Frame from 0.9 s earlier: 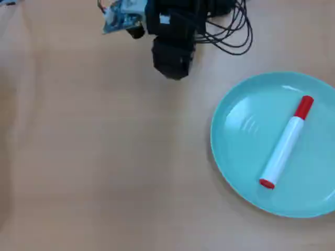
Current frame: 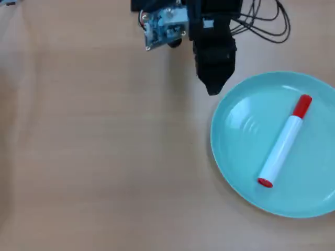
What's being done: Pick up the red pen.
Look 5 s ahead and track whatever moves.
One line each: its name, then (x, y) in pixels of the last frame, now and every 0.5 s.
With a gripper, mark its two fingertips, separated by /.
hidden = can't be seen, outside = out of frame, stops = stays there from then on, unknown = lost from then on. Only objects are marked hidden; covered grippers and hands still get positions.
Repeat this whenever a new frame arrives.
white marker pen with red cap: (285, 141) (285, 141) (285, 141) (285, 141) (285, 141) (285, 141) (286, 136) (286, 134) (286, 135) (287, 120) (293, 81)
black robot gripper: (211, 92)/(215, 95) (237, 90)/(259, 94) (262, 88)/(303, 94) (274, 103)/(318, 113) (276, 131)/(313, 144) (275, 136)/(309, 150) (278, 135)/(297, 146) (278, 134)/(294, 144) (279, 135)/(292, 145) (280, 121)/(293, 130) (281, 85)/(300, 96)

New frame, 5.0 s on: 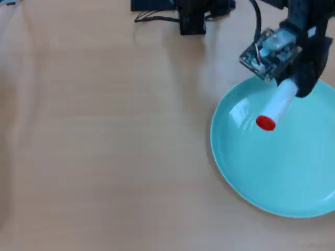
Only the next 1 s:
black robot gripper: (281, 85)/(300, 96) (281, 85)/(303, 99) (282, 84)/(305, 102)

